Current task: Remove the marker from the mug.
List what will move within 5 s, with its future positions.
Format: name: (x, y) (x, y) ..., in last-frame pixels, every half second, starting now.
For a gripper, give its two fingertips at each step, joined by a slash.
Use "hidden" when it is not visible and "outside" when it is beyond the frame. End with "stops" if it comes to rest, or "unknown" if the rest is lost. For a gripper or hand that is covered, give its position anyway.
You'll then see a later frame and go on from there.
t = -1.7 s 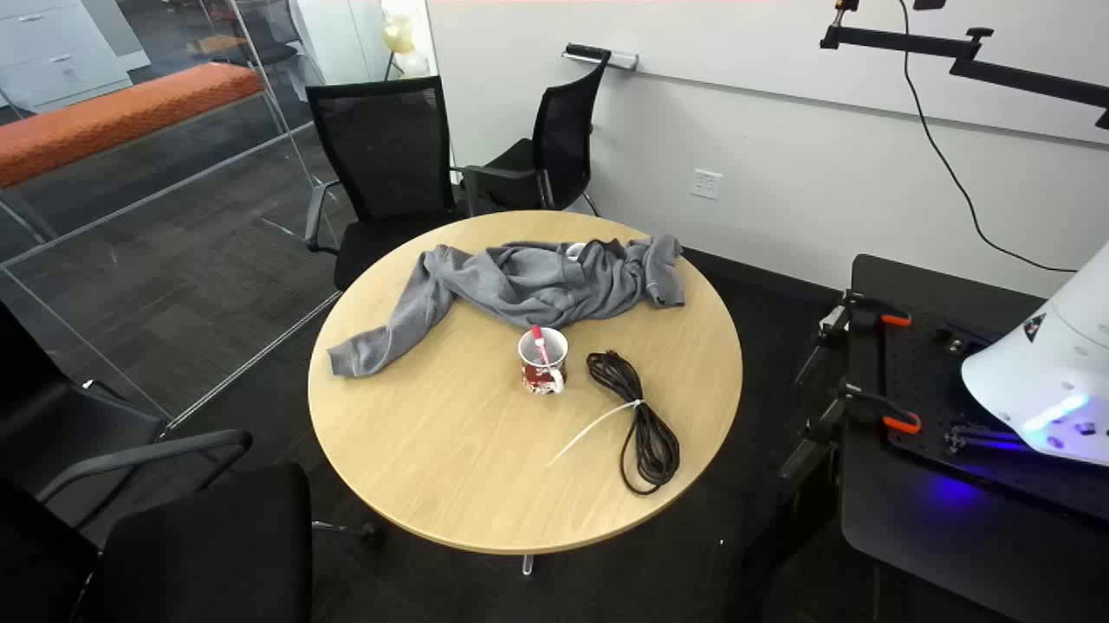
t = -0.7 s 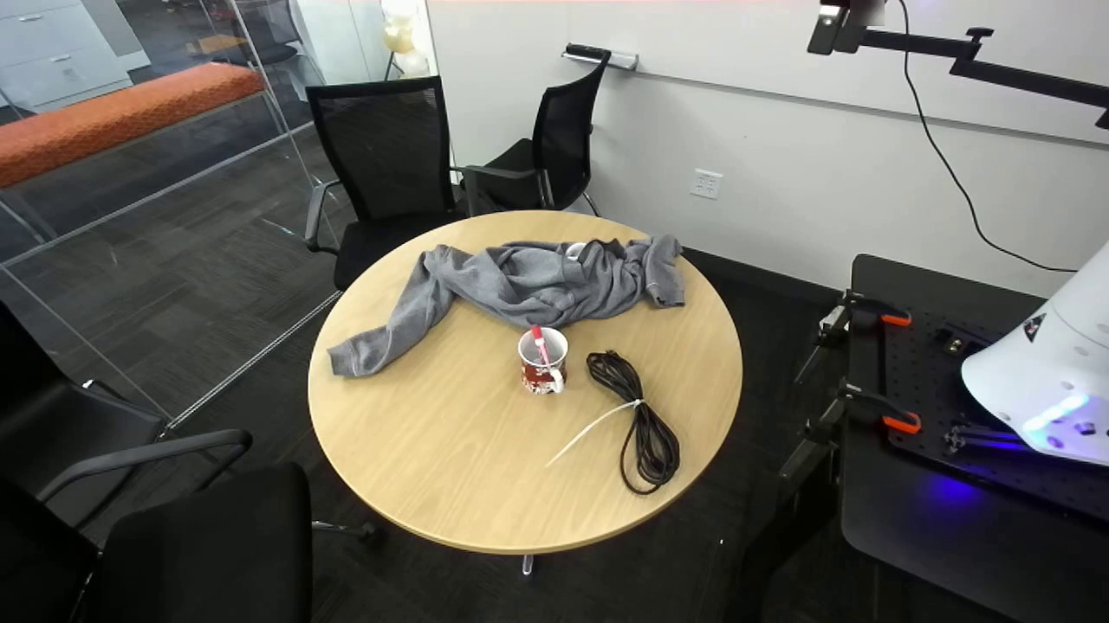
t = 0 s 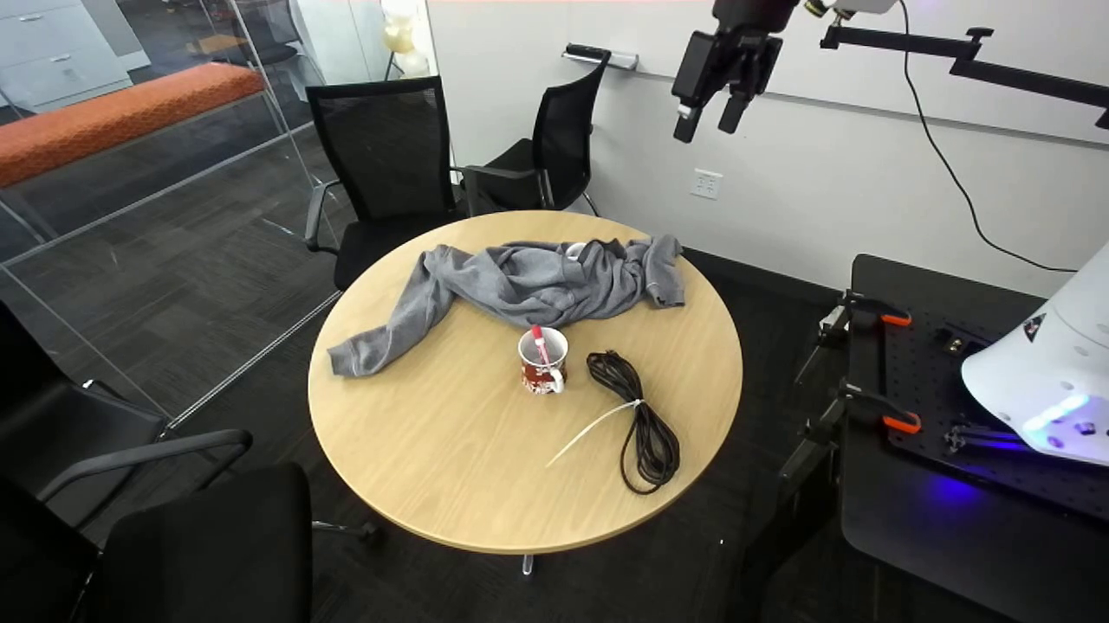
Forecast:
gripper: (721, 130)/(682, 138) (666, 172)/(624, 185) (629, 201)/(586, 217) (610, 236)/(566, 255) (601, 278)/(555, 299) (599, 281)/(553, 303) (591, 284)/(548, 306) (578, 303)/(539, 326) (568, 318)/(531, 340) stops

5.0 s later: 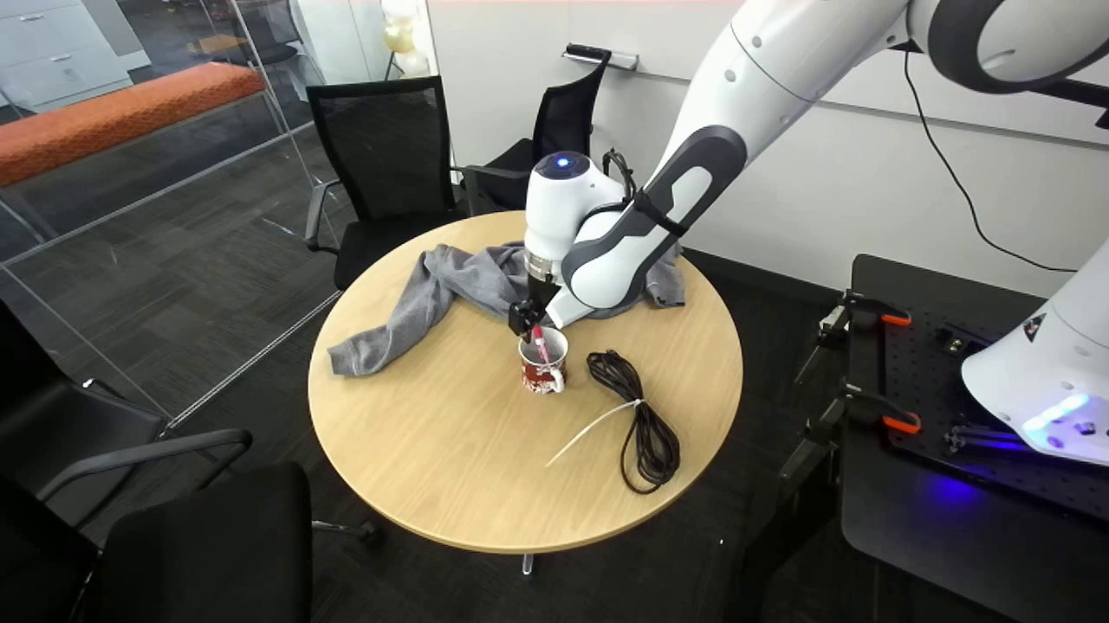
red and white marker: (542, 350) (542, 350) (542, 350) (542, 350) (542, 350) (539, 350) (534, 350) (541, 337) (550, 311) (584, 293) (627, 279)
gripper: (562, 318)/(527, 338) (560, 323)/(532, 340) (554, 327)/(529, 342) (548, 328)/(527, 340) (540, 328)/(531, 333) (536, 330)/(529, 334) (531, 327)/(524, 331) (537, 306)/(528, 310) (548, 277)/(539, 281) (567, 254)/(559, 258) (614, 241)/(607, 248)

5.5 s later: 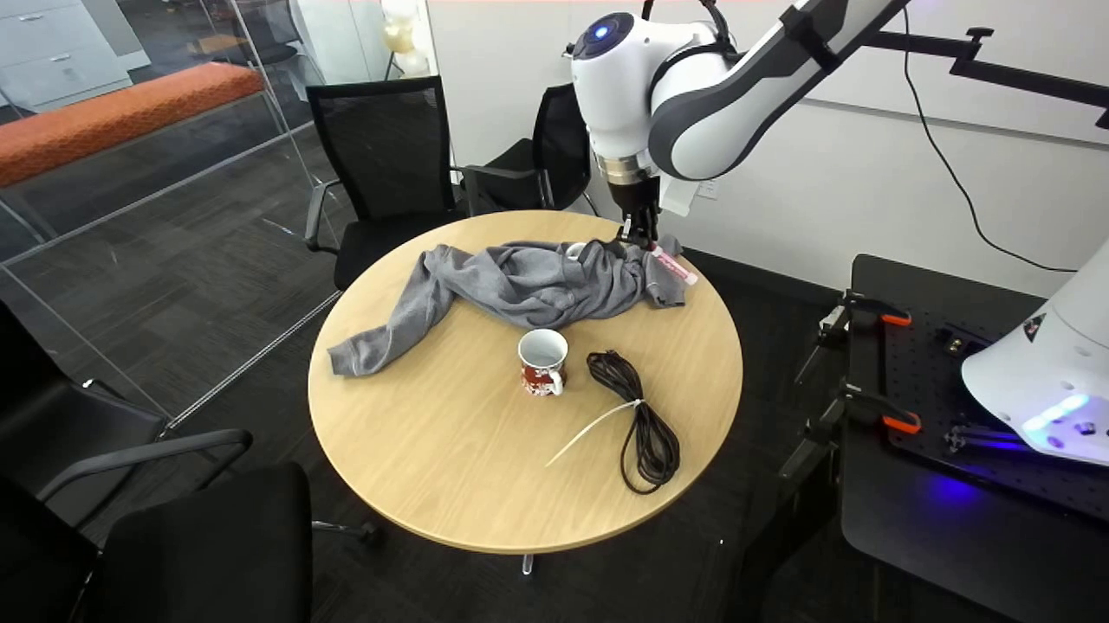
red and white marker: (672, 265) (662, 280) (652, 295) (647, 307) (644, 316) (642, 326) (638, 334) (636, 340) stops
gripper: (649, 240)/(645, 248) (636, 267)/(634, 275) (627, 284)/(626, 291) (621, 296)/(622, 303) (620, 307)/(620, 314) (622, 318)/(623, 325) (617, 326)/(618, 333) (612, 320)/(614, 341) (602, 303)/(603, 337) (600, 280)/(597, 315) (600, 262)/(591, 297)

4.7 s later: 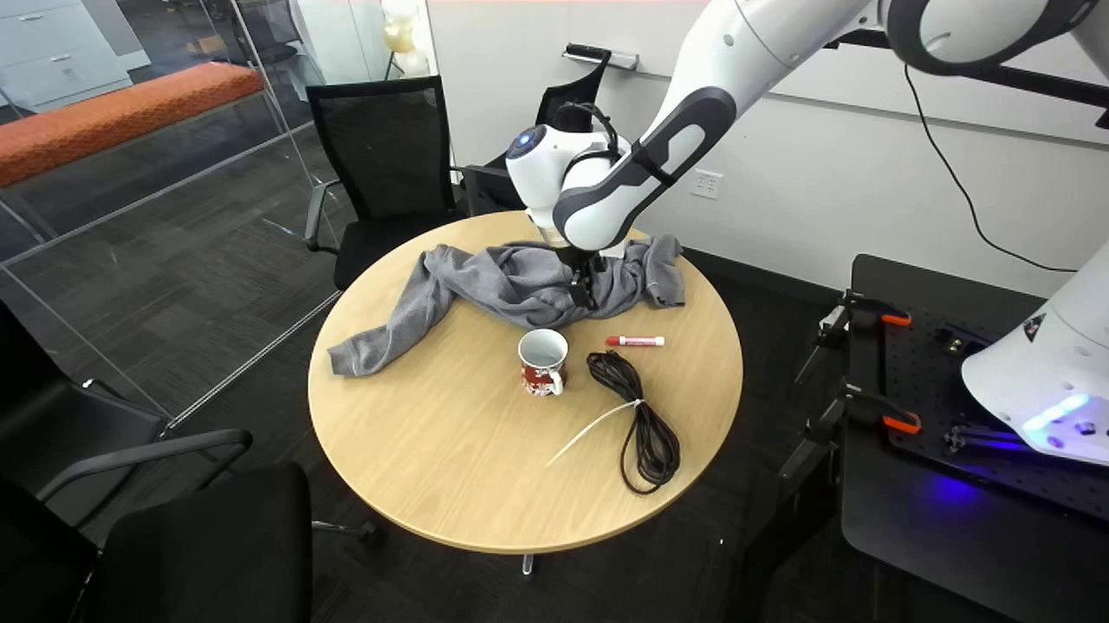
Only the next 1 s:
gripper: (599, 272)/(593, 307) (605, 252)/(592, 287) (618, 240)/(603, 274)

